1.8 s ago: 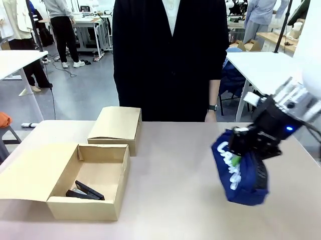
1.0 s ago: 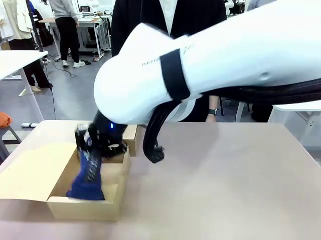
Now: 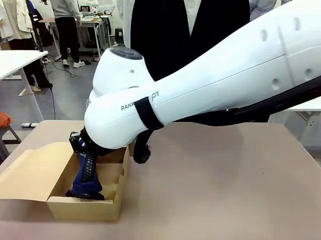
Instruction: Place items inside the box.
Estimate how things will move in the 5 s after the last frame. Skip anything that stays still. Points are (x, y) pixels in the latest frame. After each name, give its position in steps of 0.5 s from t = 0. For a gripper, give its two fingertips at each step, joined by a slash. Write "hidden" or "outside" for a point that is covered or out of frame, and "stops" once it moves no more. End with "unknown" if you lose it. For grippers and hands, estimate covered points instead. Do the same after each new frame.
navy blue pencil case: (87, 175) (91, 177) (95, 178) (96, 177) stops
robot's right gripper: (89, 160)/(87, 159) (90, 166)/(87, 165) (97, 178)/(95, 178) (100, 177)/(93, 176) (107, 172)/(87, 167) (114, 166)/(87, 159) (126, 148)/(101, 134) (126, 148)/(101, 134) (130, 146)/(107, 128) (169, 132)/(151, 110) (262, 142)/(262, 116)

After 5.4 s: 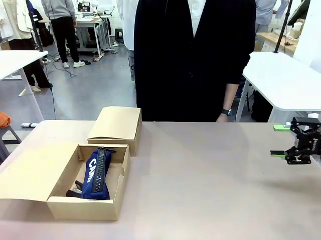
cardboard box with hinged lid: (71, 180) (71, 180) (71, 180) (71, 180) (71, 180) (71, 180) (71, 180) (71, 180) (71, 179) (68, 175) (66, 171)
robot's left gripper: outside outside outside outside outside outside outside outside/(3, 165) (13, 186)/(23, 167) (27, 171)/(37, 150) (32, 164)/(43, 141)
robot's right gripper: (272, 151)/(275, 127) (277, 146)/(282, 121) stops

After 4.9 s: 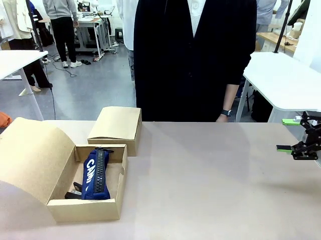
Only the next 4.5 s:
cardboard box with hinged lid: (65, 170) (73, 174) (82, 177) (89, 180) stops
robot's left gripper: (29, 162)/(40, 140) (46, 158)/(58, 134) (54, 157)/(67, 133) (78, 168)/(88, 145) (86, 180)/(96, 158) (74, 171)/(85, 148) outside/(15, 146) outside outside/(8, 142) outside/(7, 143)

